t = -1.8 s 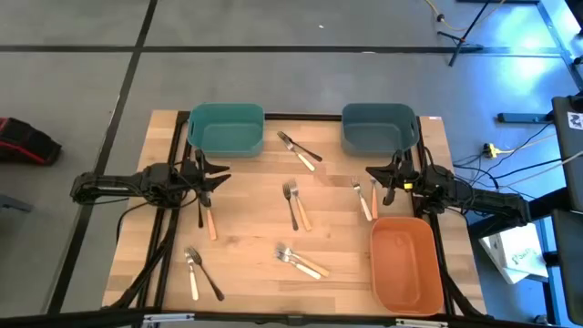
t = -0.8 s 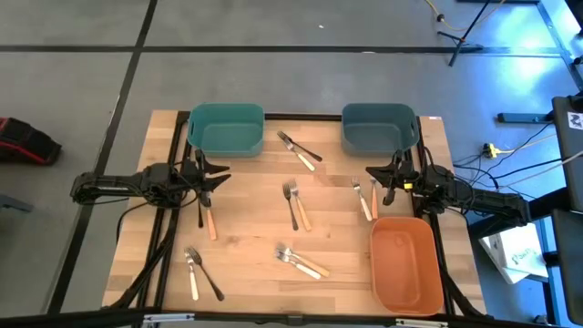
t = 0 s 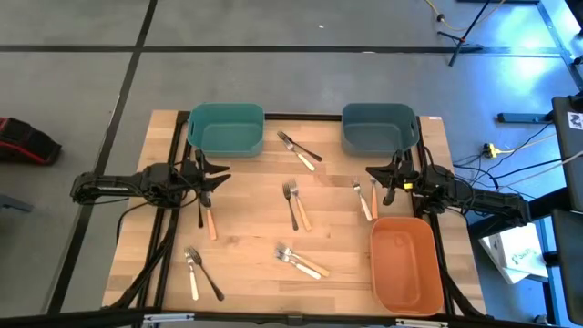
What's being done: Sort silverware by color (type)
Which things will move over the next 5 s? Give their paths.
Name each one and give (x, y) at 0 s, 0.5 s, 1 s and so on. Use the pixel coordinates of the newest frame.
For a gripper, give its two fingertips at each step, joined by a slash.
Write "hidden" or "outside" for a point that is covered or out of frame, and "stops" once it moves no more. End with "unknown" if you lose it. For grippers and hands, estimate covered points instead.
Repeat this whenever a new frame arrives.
white-handled fork: (362, 199) (362, 199) (362, 199) (362, 199) (362, 199) (364, 200) (366, 200) (370, 178) (373, 156) (377, 133) (374, 131)
robot's right gripper: (366, 169)/(366, 169) (369, 165)/(369, 165) (357, 162)/(357, 162) (357, 174)/(358, 173) (358, 194)/(365, 188) (357, 197)/(362, 192) (358, 194)/(359, 194) (349, 183)/(349, 183) (354, 163)/(354, 162) (370, 127)/(370, 127) (367, 126)/(367, 126)

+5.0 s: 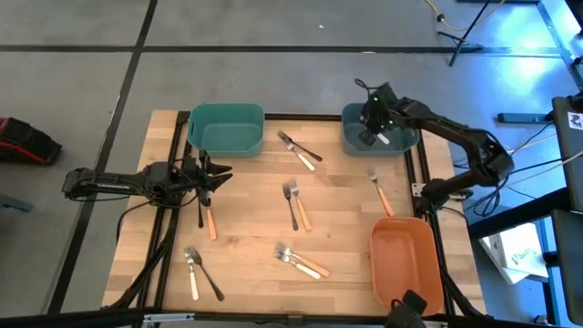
white-handled fork: (374, 131) (372, 138) (369, 141) stops
robot's right gripper: (367, 126)/(367, 126) (365, 133)/(365, 133) (365, 133)/(367, 131) (348, 124)/(351, 120) (315, 136)/(318, 131) (300, 147)/(305, 138) (297, 150)/(302, 143) (297, 154)/(301, 149) (297, 156)/(301, 151) (298, 158)/(299, 156) (297, 156)/(297, 156)

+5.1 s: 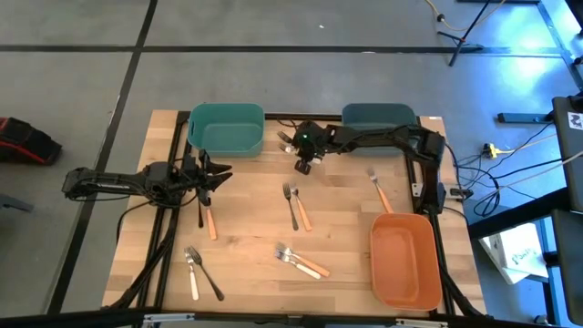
white-handled fork: (300, 154) (321, 141) (353, 132) (372, 131) (373, 135) stops
robot's left gripper: (232, 168)/(232, 173) (232, 170)/(232, 176) (233, 170)/(234, 175) (237, 170)/(238, 176) (239, 171)/(239, 177) (239, 171)/(239, 177) (243, 176)/(243, 182) (251, 192)/(251, 199) (251, 203)/(251, 209) (250, 211)/(248, 217) (249, 210)/(248, 217)
robot's right gripper: (297, 153)/(297, 152) (313, 137)/(313, 136) (356, 121)/(357, 121) (366, 129)/(367, 128) (368, 131)/(369, 130) (363, 127)/(369, 122) (329, 152)/(332, 144) (312, 187)/(314, 179) (295, 204)/(298, 197) (296, 206)/(300, 200) (301, 204)/(302, 202)

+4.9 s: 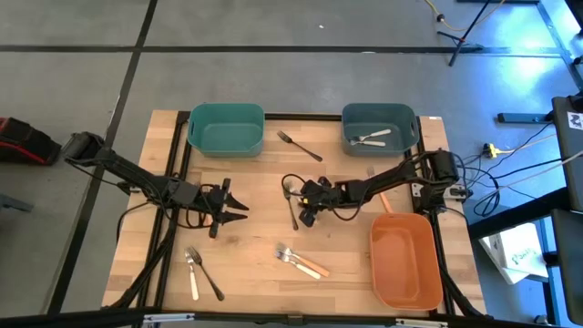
wooden-handled fork: (304, 204) (309, 202) (307, 198) (309, 198) (303, 195) (286, 185) (276, 179) (274, 182) stops
robot's left gripper: (249, 210)/(248, 217) (250, 210)/(248, 216) (250, 206)/(249, 212) (250, 204)/(249, 211) (250, 200)/(250, 206) (251, 183)/(253, 192) (251, 174)/(255, 182) (256, 170)/(260, 178) (257, 167)/(260, 175) (260, 171)/(260, 171) (260, 172)/(260, 172)
robot's right gripper: (300, 205)/(301, 202) (303, 198)/(303, 198) (303, 198)/(305, 195) (305, 201)/(309, 194) (302, 193)/(302, 192) (288, 181)/(288, 181) (275, 176)/(276, 175) (273, 181)/(273, 181) (271, 183)/(271, 182) (270, 183)/(271, 182) (274, 185)/(277, 178)

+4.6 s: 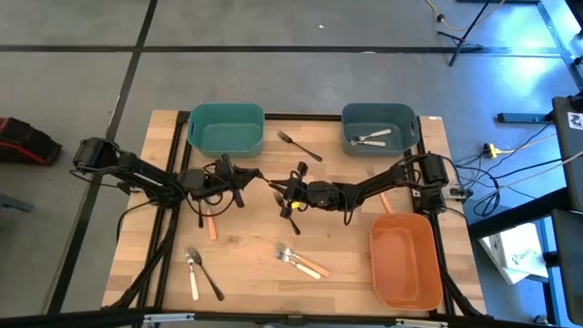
wooden-handled fork: (272, 184) (271, 184) (271, 184) (269, 176) (251, 147) (229, 123) (230, 128) (236, 134) (241, 140) stops
robot's left gripper: (260, 171)/(260, 171) (260, 172)/(260, 172) (260, 172)/(260, 173) (260, 172)/(260, 172) (241, 132)/(241, 132) (221, 113)/(221, 113) (223, 121)/(223, 121) (223, 123)/(225, 125) (236, 128)/(240, 132) (253, 162)/(254, 168) (251, 184)/(252, 190)
robot's right gripper: (270, 183)/(271, 182) (280, 185)/(283, 177) (328, 162)/(333, 155) (357, 140)/(364, 136) (366, 136)/(373, 132) (366, 136)/(373, 131) (369, 140)/(376, 136) (367, 140)/(373, 135) (363, 139)/(369, 134) (351, 141)/(357, 136) (321, 169)/(324, 161)

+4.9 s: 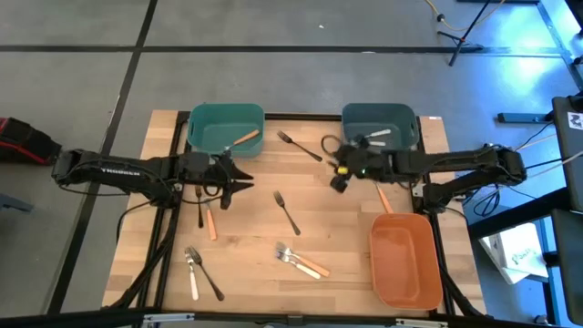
wooden-handled fork: (210, 215) (210, 215) (210, 215) (210, 215) (210, 217) (210, 218) (213, 215) (230, 198) (228, 175) (226, 151) (225, 133)
robot's left gripper: (254, 179)/(254, 185) (230, 199)/(231, 204) (212, 213)/(215, 217) (205, 213)/(210, 215) (208, 214)/(213, 216) (209, 214)/(214, 217) (212, 214)/(213, 215) (231, 200)/(232, 202) (233, 156)/(235, 159) (226, 125)/(227, 128) (227, 133)/(227, 136)
robot's right gripper: (327, 162)/(331, 155) (302, 184)/(305, 175) (282, 190)/(284, 182) stops

